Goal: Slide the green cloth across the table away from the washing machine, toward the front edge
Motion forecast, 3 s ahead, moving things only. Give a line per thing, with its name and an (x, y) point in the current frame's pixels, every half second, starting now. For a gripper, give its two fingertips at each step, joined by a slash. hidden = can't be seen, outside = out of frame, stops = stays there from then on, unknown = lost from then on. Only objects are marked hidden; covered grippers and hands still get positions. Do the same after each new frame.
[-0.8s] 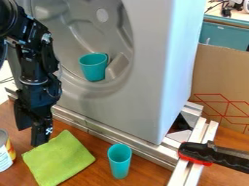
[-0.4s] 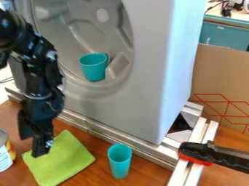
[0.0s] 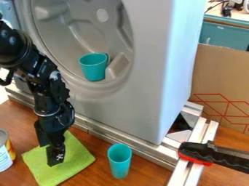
green cloth: (58, 158) (58, 162) (53, 170) (62, 179) (79, 185) (86, 185) (83, 185)
black robot gripper: (44, 146)/(55, 165) (50, 152)/(61, 170) (43, 162)/(54, 181) (53, 171)/(65, 185) (70, 182)/(84, 185) (71, 184)/(86, 185) (44, 175)/(62, 185)

